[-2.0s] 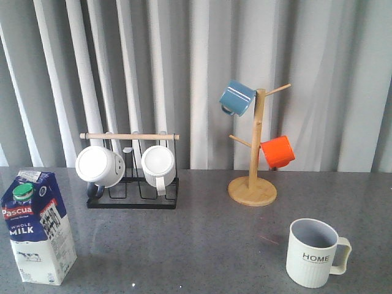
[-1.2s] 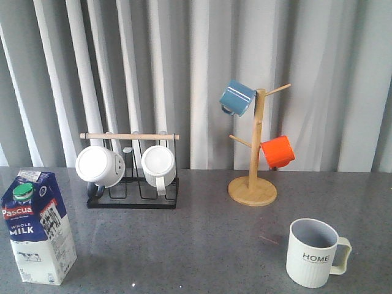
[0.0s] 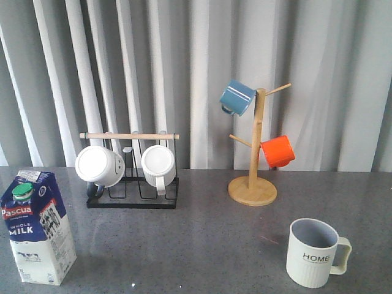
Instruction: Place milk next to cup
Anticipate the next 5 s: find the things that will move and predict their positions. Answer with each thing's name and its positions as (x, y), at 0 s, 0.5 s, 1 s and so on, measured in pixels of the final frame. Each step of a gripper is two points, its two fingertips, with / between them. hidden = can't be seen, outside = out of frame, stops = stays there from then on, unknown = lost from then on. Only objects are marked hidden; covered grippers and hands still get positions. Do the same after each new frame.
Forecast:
white HOME mug: (317, 253) (317, 253) (317, 253) (317, 253) (317, 253) (317, 253) (315, 253) (310, 253) (305, 253) (285, 253) (244, 253)
robot's right gripper: outside outside (388, 240)/outside (372, 265)/outside (355, 276)/(391, 272) (351, 252)/(387, 251) (346, 259)/(380, 257) (340, 264)/(372, 262) (336, 249)/(341, 248) (287, 241)/(288, 241) (240, 243)/(241, 243)

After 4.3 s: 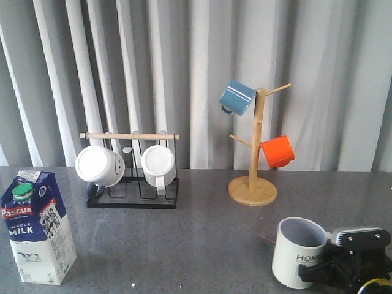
white HOME mug: (302, 253) (260, 253) (219, 254) (210, 253) stops
robot's left gripper: outside outside outside outside outside outside outside outside outside outside/(36, 151) (16, 184)/(55, 179)
robot's right gripper: (317, 245)/(318, 245) (256, 241)/(257, 241) (233, 246)/(234, 246) (229, 255)/(243, 253) (242, 257)/(258, 254) (297, 198)/(311, 194) outside (390, 182)/(391, 182) stops

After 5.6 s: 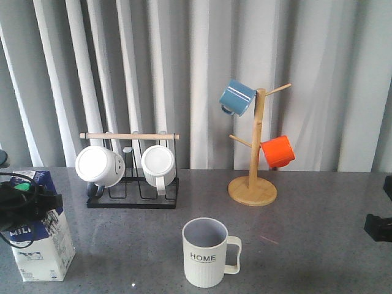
blue and white milk carton: (39, 227) (40, 226) (80, 223) (120, 219) (146, 220) (151, 226) (154, 229) stops
robot's left gripper: (27, 199)/(52, 196) (30, 198)/(50, 195) (55, 180)/(75, 179) (93, 172)/(114, 168) (139, 199)/(160, 197) (138, 202)/(159, 200) (141, 206)/(161, 204) (145, 207)/(165, 205) (141, 207)/(161, 205) (128, 204)/(168, 202) (111, 156)/(141, 151)

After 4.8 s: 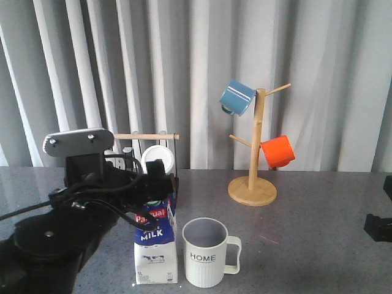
robot's left gripper: (112, 173)/(154, 167) (126, 146)/(127, 146) (171, 100)/(171, 100) (109, 186)/(109, 186) outside outside stops
robot's right gripper: (390, 183)/(390, 183) (390, 183)/(390, 183) (390, 183)/(390, 183) (390, 183)/(390, 183) (390, 183)/(390, 183) (390, 183)/(390, 183) (390, 183)/(390, 183) (390, 183)/(390, 183) outside outside outside

